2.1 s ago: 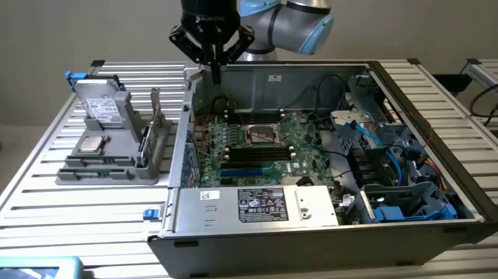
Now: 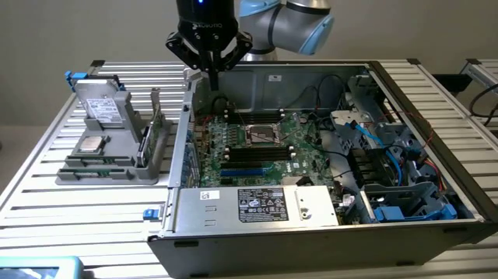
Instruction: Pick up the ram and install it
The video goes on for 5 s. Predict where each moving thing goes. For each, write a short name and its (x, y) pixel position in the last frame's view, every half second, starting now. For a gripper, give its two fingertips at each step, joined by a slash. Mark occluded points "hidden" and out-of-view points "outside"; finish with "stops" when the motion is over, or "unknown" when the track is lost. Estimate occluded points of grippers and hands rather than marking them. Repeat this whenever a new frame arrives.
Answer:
gripper: (215, 88)/(214, 88) (205, 89)/(205, 89) (193, 91)/(192, 91) (179, 94)/(178, 94) (165, 97)/(165, 97) (151, 99)/(150, 99) (137, 102)/(136, 102) (124, 106)/(124, 106) (115, 112)/(115, 112) (104, 118)/(104, 118) (92, 122)/(92, 122)

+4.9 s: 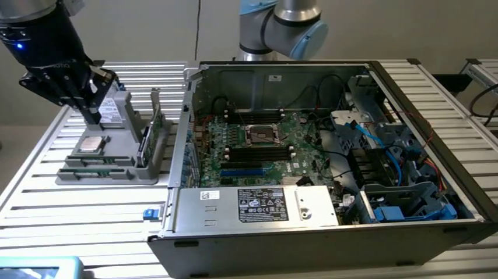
gripper: (95, 121)/(94, 121) (83, 125)/(82, 125) (74, 124)/(73, 124) (72, 123)/(72, 123) (74, 121)/(73, 121) (76, 120)/(75, 120) stops

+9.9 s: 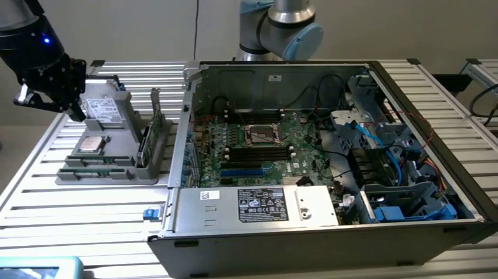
gripper: (79, 119)/(79, 120) (79, 120)/(79, 120) (79, 120)/(79, 120) (80, 119)/(77, 122) (82, 119)/(76, 126) (82, 120)/(76, 128) (84, 121)/(76, 132) (85, 124)/(77, 135) (86, 127)/(79, 138) (86, 130)/(79, 141) (87, 133)/(81, 143)

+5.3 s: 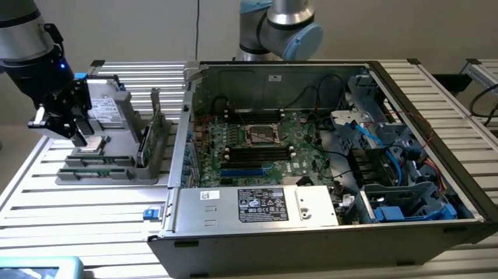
gripper: (88, 135)/(81, 146) (89, 141)/(83, 152) (91, 144)/(84, 155) (93, 148)/(86, 158) (95, 150)/(89, 161) (96, 153)/(90, 164) (98, 156)/(92, 167) (100, 159)/(94, 170) (101, 162)/(96, 173) stops

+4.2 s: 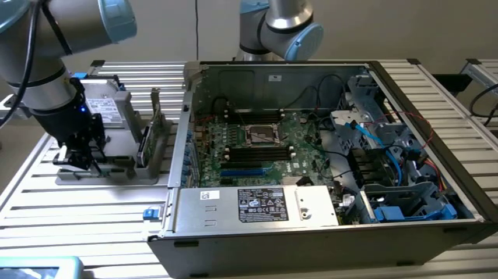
green RAM stick: (93, 174) (93, 174) (93, 174) (93, 174) (92, 171) (90, 168) (88, 164) (86, 160) (81, 154) (76, 148) (72, 142)
gripper: (102, 163)/(96, 173) (102, 163)/(97, 174) (103, 164)/(98, 175) (103, 165)/(98, 176) (104, 166)/(99, 177) (103, 169)/(100, 174) (98, 165)/(97, 166) (94, 159)/(93, 161) (89, 155)/(88, 156) (84, 148)/(83, 149) (80, 141)/(79, 142)

